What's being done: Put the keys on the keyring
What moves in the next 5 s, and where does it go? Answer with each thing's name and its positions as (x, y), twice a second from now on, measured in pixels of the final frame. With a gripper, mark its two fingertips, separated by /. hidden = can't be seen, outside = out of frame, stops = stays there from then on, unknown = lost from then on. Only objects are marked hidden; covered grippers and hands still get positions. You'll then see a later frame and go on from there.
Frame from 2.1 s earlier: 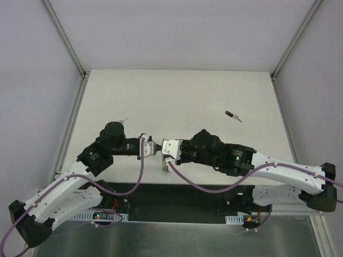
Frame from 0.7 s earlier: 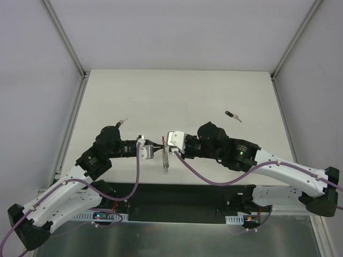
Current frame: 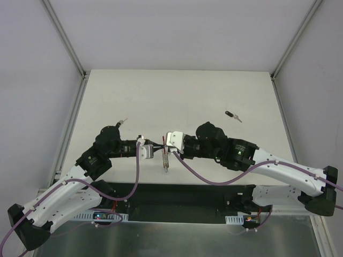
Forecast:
metal keyring holder with red handle: (165, 154) (165, 154) (165, 154) (165, 155) (166, 156) (167, 156) (167, 157) (166, 156) (166, 153) (164, 150) (155, 142)
key with blue tag: (169, 152) (169, 152) (169, 152) (169, 153) (169, 153) (170, 153) (170, 154) (170, 151) (173, 144) (175, 141) (179, 149)
robot's left gripper: (165, 145)/(165, 146) (165, 146)/(165, 146) (165, 146)/(165, 146) (165, 146)/(165, 147) (166, 148)/(166, 148) (167, 148)/(167, 149) (167, 149)/(167, 150) (167, 148)/(167, 149) (166, 145)/(167, 146) (164, 141)/(164, 142) (155, 130)/(155, 131)
robot's right gripper: (169, 146)/(169, 146) (169, 146)/(169, 146) (169, 147)/(169, 147) (169, 148)/(169, 148) (170, 149)/(170, 149) (169, 149)/(169, 149) (167, 148)/(167, 148) (166, 147)/(166, 147) (168, 142)/(168, 142) (175, 137)/(175, 137) (190, 148)/(190, 148)

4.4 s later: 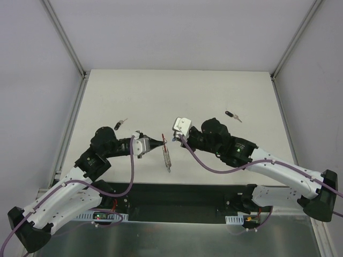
metal keyring holder with red handle: (166, 152) (157, 144) (148, 136) (139, 132) (143, 132) (144, 134) (144, 135) (144, 135) (146, 135) (151, 139) (159, 147)
key with blue tag: (174, 139) (178, 147) (182, 155) (176, 155) (175, 156) (175, 156) (175, 156) (175, 156) (175, 157) (177, 155) (179, 153)
robot's left gripper: (165, 142)/(165, 142) (159, 133)/(159, 134) (145, 124)/(146, 124) (139, 121)/(140, 121) (140, 121)/(141, 122) (141, 122)/(142, 122) (142, 122)/(143, 123) (143, 123)/(143, 123) (144, 123)/(144, 123) (146, 124)/(146, 125) (157, 134)/(157, 134)
robot's right gripper: (174, 137)/(174, 137) (186, 144)/(186, 144) (188, 156)/(188, 156) (174, 147)/(174, 147) (171, 146)/(174, 142) (172, 144)/(176, 142) (173, 151)/(176, 150) (173, 151)/(176, 150) (173, 151)/(174, 150) (175, 150)/(175, 150) (182, 134)/(182, 134)

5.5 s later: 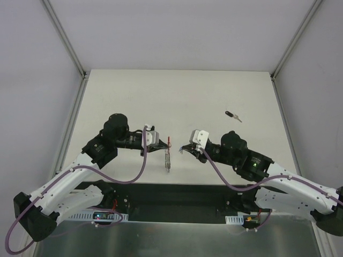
key with blue tag: (181, 150) (178, 151) (175, 152) stops
robot's right gripper: (182, 147)/(182, 147) (178, 148)/(178, 148) (175, 149)/(175, 149) stops

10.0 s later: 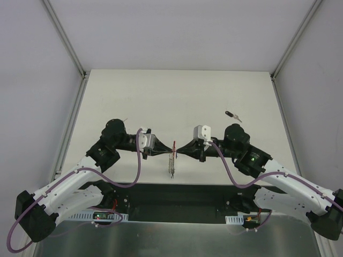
metal keyring holder with red handle: (173, 158) (173, 158) (173, 158) (173, 158) (173, 158) (174, 158) (174, 158) (174, 158) (173, 158) (172, 156) (174, 149)
key with blue tag: (177, 154) (178, 154) (178, 154) (178, 154) (178, 154) (177, 155) (178, 154) (178, 154) (177, 158) (174, 170) (176, 169)
robot's left gripper: (173, 150)/(173, 151) (173, 150)/(173, 151) (174, 150)/(174, 151) (174, 150)/(174, 151) (174, 150)/(174, 151) (174, 151)/(174, 151) (174, 151)/(174, 151) (174, 150)/(174, 151) (175, 150)/(174, 151) (175, 146)/(175, 146) (177, 133)/(178, 134)
robot's right gripper: (177, 151)/(177, 151) (177, 151)/(177, 151) (178, 150)/(178, 150) (178, 150)/(178, 150) (178, 150)/(178, 150) (178, 151)/(178, 151) (179, 149)/(179, 149) (178, 150)/(178, 150) (178, 150)/(178, 150) (186, 141)/(186, 141) (199, 137)/(199, 137)

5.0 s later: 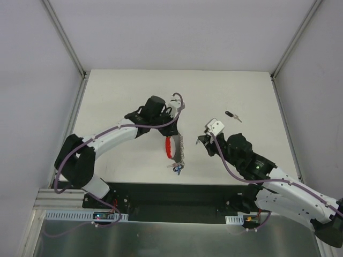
metal keyring holder with red handle: (175, 148) (170, 154) (168, 155) stops
robot's left gripper: (178, 132)/(178, 133) (174, 137)/(174, 138) (167, 132)/(173, 138) (175, 133)/(178, 136) (170, 135)/(173, 138) (169, 135)/(172, 138) (168, 134)/(171, 137) (169, 137)/(171, 139) (169, 138)/(171, 139) (170, 139)/(171, 140) (170, 141)/(170, 141)
robot's right gripper: (199, 137)/(199, 137) (199, 138)/(199, 138) (199, 138)/(199, 138) (198, 138)/(198, 138) (198, 139)/(198, 139) (197, 139)/(197, 139) (197, 140)/(197, 140) (196, 141)/(196, 141) stops

